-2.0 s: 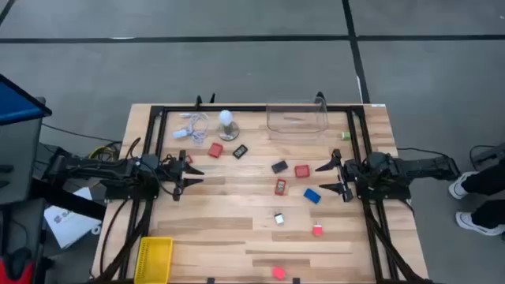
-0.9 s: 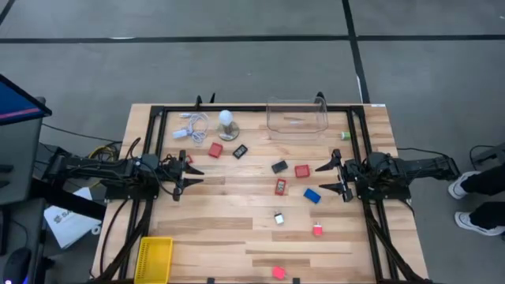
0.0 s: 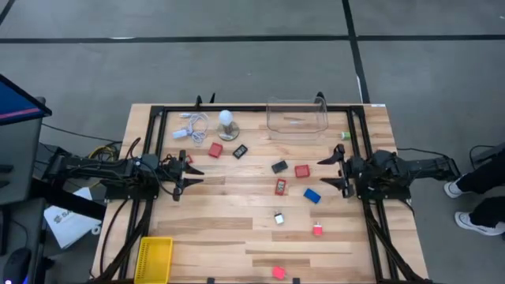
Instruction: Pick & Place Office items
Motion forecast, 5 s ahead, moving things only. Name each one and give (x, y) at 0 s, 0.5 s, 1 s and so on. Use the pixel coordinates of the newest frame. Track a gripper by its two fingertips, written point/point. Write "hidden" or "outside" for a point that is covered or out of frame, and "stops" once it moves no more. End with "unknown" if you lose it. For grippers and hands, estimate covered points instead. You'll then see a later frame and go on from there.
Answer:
robot's left gripper: (205, 175)/(204, 180) (205, 171)/(204, 177) (189, 201)/(183, 206) (168, 221)/(162, 226) (175, 224)/(169, 229) (177, 221)/(171, 226) (211, 199)/(207, 209) (207, 190)/(205, 210) (196, 195)/(195, 216) stops
robot's right gripper: (319, 179)/(317, 164) (324, 174)/(319, 161) (333, 194)/(323, 180) (334, 204)/(324, 189) (328, 208)/(318, 193) (323, 199)/(314, 183) (305, 200)/(300, 183) (286, 197)/(291, 180) (298, 210)/(308, 199) (291, 236)/(301, 226) (273, 264)/(281, 251)

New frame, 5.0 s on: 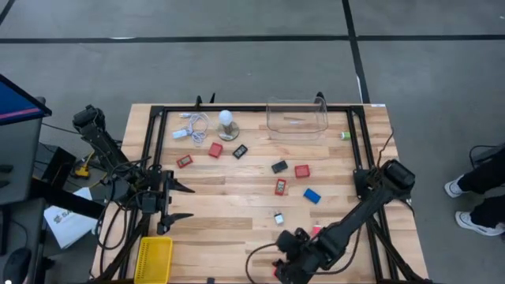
pink block: (279, 273) (279, 273) hidden hidden hidden hidden hidden (285, 226) hidden (307, 123) hidden
robot's left gripper: (195, 194)/(193, 215) (195, 194)/(193, 215) (195, 194)/(193, 215) (194, 193)/(193, 215) (194, 193)/(193, 215) (194, 193)/(193, 215) (194, 193)/(193, 215) (199, 182)/(201, 203) (203, 175)/(206, 194) (203, 174)/(200, 194) (209, 168)/(206, 187)
robot's right gripper: (273, 264)/(281, 251) (273, 269)/(281, 255) (270, 275)/(277, 260) (273, 276)/(281, 261) (276, 276)/(283, 262) (277, 272)/(282, 260) (283, 244)/(288, 237) (280, 202)/(286, 195) (288, 143)/(294, 139) (296, 115)/(302, 113) (303, 113)/(310, 113)

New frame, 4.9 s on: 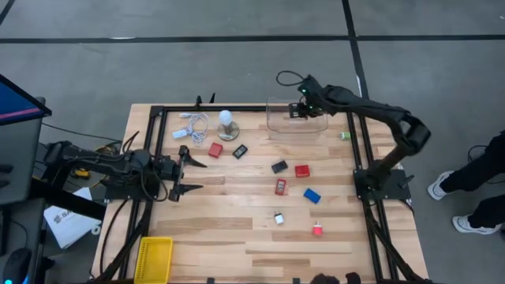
robot's left gripper: (208, 168)/(204, 186) (210, 169)/(207, 187) (208, 153)/(211, 170) (206, 144)/(213, 160) (206, 144)/(213, 160) (207, 145)/(213, 161) (208, 148)/(213, 164) (210, 151)/(214, 167) stops
robot's right gripper: (301, 112)/(307, 112) (305, 119)/(312, 118) (307, 118)/(314, 118) (307, 118)/(313, 118) (306, 118)/(314, 118) (301, 116)/(312, 114) (300, 128)/(309, 123) (310, 172)/(319, 165) (328, 151)/(337, 148) (349, 126)/(353, 125) (350, 127)/(350, 127)

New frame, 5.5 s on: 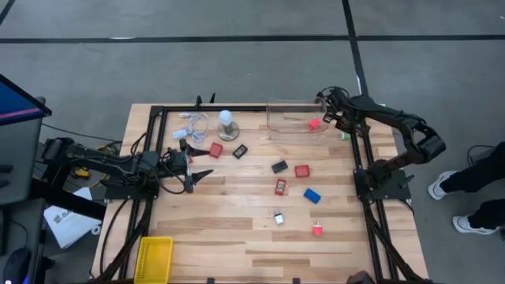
pink block: (314, 124) (314, 124) (323, 125) (323, 128) (324, 131) (324, 134) (326, 136) (324, 136) (311, 129) (301, 126) (301, 126)
small green stamp: (346, 136) (346, 136) (346, 136) (344, 141) (342, 145) (341, 149) (341, 149) (341, 149) (341, 149) (341, 149) hidden
clear plastic container: (297, 118) (297, 118) (308, 113) (309, 114) (310, 115) (311, 117) (311, 122) (308, 126) (293, 121) (284, 119) (284, 119)
robot's right gripper: (343, 130)/(343, 130) (346, 130)/(346, 130) (349, 134)/(349, 134) (344, 137)/(344, 137) (340, 141)/(340, 141) (347, 145)/(347, 145) (345, 136)/(345, 136) (340, 129)/(340, 129) (322, 119)/(322, 119) (320, 107)/(320, 107) (344, 136)/(344, 136)

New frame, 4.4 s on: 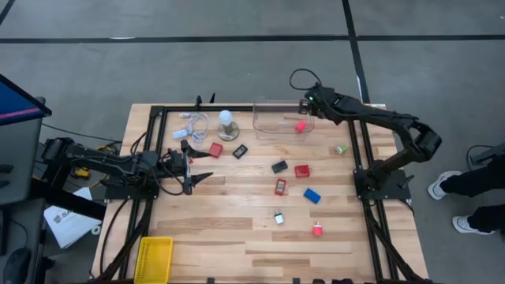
small green stamp: (341, 149) hidden hidden hidden hidden (346, 169) (345, 168) (344, 168) (344, 168) (345, 168) (341, 169)
robot's right gripper: (316, 108)/(316, 108) (342, 131)/(342, 131) (346, 146)/(346, 146) (346, 147)/(346, 147) (344, 145)/(344, 145) (332, 157)/(332, 157) (327, 161)/(328, 161) (331, 157)/(345, 158) (334, 161)/(349, 162) (336, 167)/(351, 167) (331, 165)/(345, 167)

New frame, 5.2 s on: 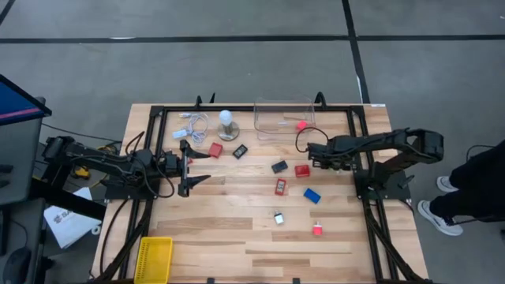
small green stamp: (339, 169) (336, 169) hidden hidden hidden hidden hidden hidden hidden hidden (282, 121)
robot's right gripper: (330, 166)/(341, 167) (322, 168)/(331, 169) (311, 163)/(318, 163) (294, 137)/(301, 137) (287, 111)/(294, 111) (280, 113)/(286, 113) (280, 115)/(287, 114) (279, 116)/(287, 114) (278, 117)/(289, 114) (283, 131)/(294, 123) (302, 179)/(313, 171)

